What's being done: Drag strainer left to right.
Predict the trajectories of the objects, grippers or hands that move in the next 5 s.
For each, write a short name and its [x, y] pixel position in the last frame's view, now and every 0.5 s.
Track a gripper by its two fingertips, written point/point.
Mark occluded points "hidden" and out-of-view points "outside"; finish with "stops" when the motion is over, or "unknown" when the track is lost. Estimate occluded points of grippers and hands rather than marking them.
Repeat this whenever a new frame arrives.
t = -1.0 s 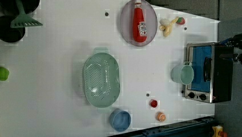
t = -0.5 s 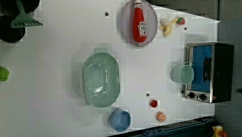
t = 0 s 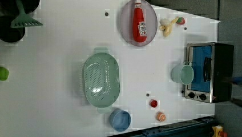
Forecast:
green oval strainer: [101, 80] [101, 80] [101, 80] [102, 80] [103, 80] [104, 79] [105, 79] [114, 76] [124, 74] [135, 72] [145, 72]
black robot gripper: [223, 79]/[230, 100] [137, 80]/[149, 99] [108, 80]/[116, 100] [106, 75]/[111, 94] [103, 70]/[106, 88] [104, 68]/[107, 86] [106, 66]/[109, 84] [117, 64]/[118, 81] [127, 63]/[129, 79] [138, 62]/[139, 78] [147, 62]/[149, 78]

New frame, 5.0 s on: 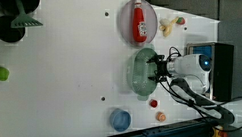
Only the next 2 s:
green oval strainer: [144, 72] [154, 75] [160, 72] [163, 71] [163, 71]
black robot gripper: [146, 62]/[148, 78] [154, 66]/[156, 81] [162, 63]/[163, 78] [167, 63]/[169, 77] [168, 64]/[171, 79]

